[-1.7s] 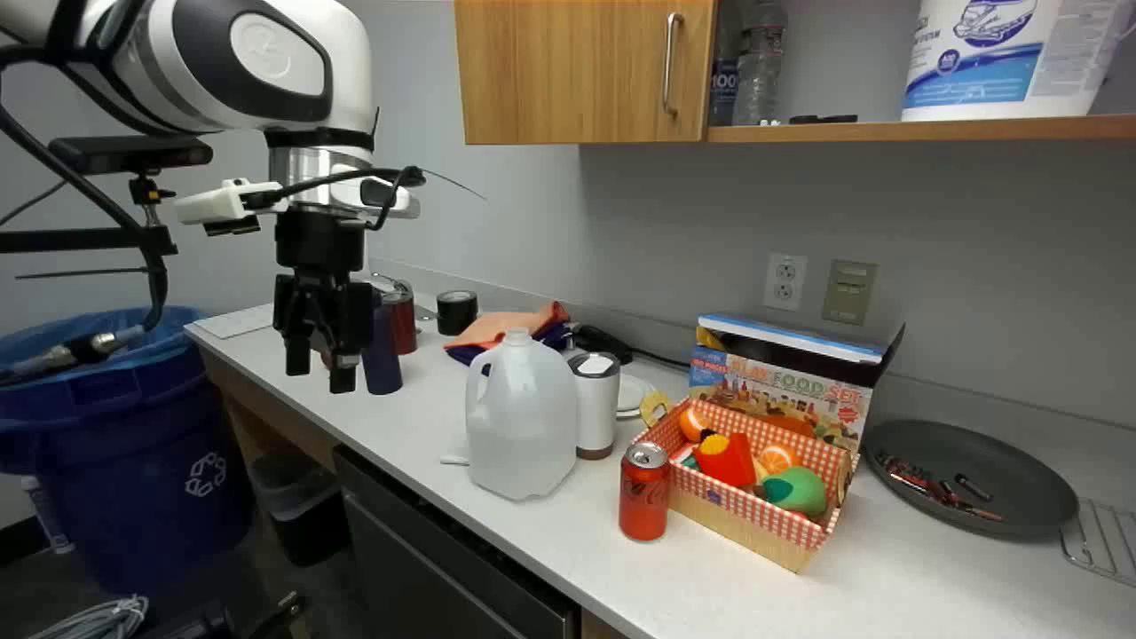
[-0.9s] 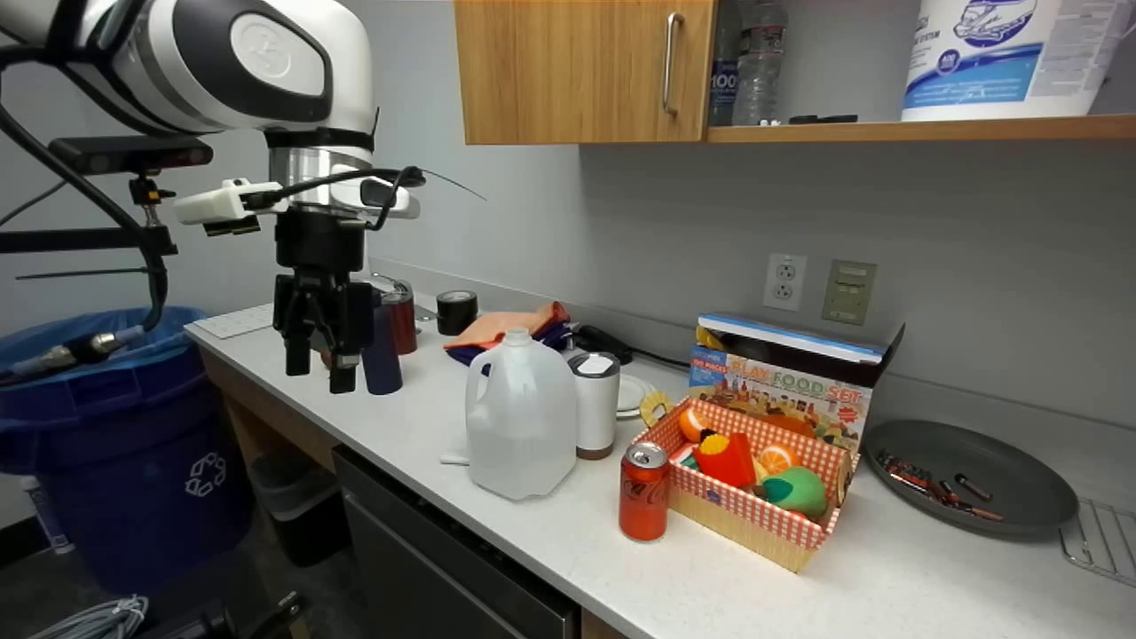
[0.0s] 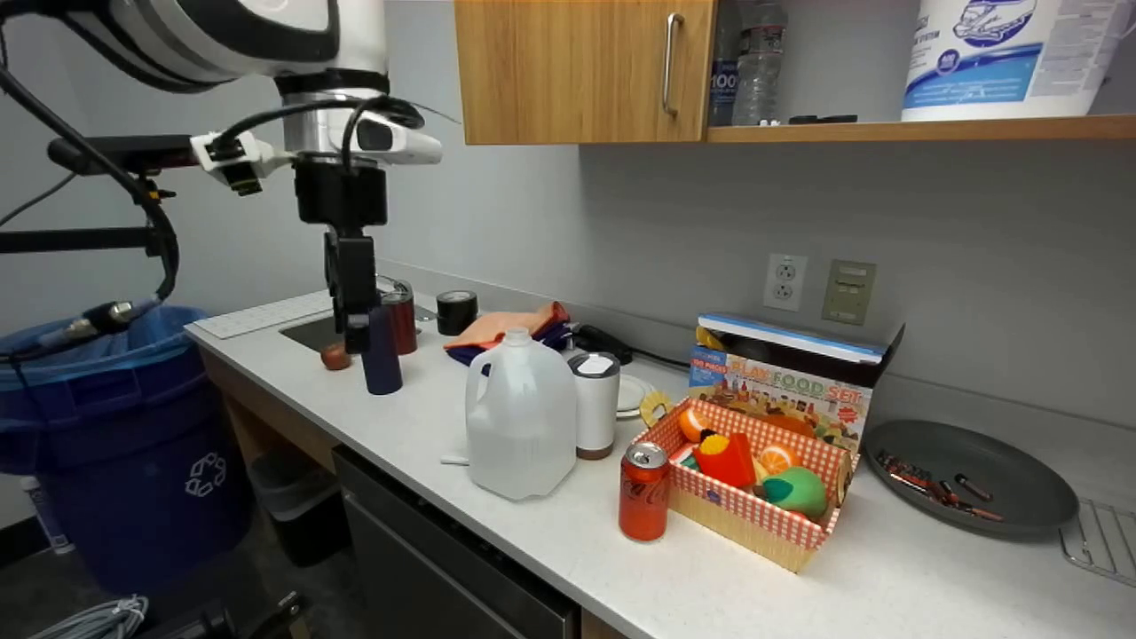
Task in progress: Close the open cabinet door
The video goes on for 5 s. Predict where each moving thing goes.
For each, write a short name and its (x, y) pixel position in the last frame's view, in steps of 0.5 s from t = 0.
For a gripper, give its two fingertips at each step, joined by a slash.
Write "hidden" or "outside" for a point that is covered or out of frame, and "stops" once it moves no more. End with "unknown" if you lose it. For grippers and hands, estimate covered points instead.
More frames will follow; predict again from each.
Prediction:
black two-finger gripper: (359, 350)/(343, 332) (351, 310)/(370, 297) (356, 285)/(397, 273) (431, 260)/(498, 238) (560, 189)/(639, 169) (700, 89)/(769, 82) outside outside outside outside outside

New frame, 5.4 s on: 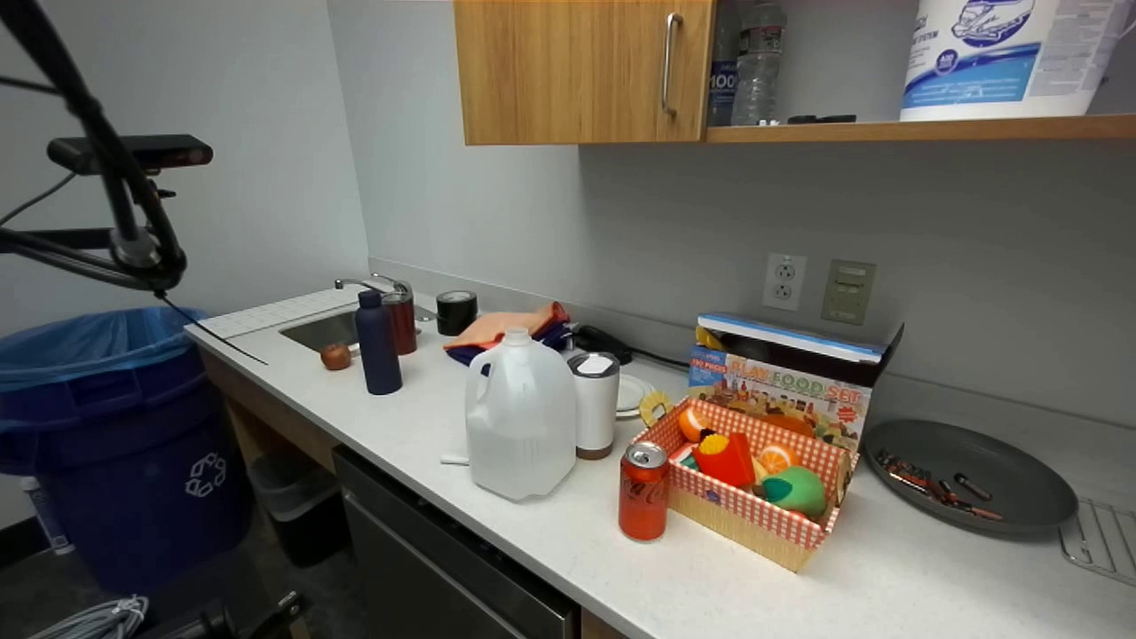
wooden cabinet door with metal handle: hidden hidden (1079, 69) (1037, 69) (978, 69) (920, 69) (912, 69) (911, 69) (905, 69) (901, 69) (911, 68)

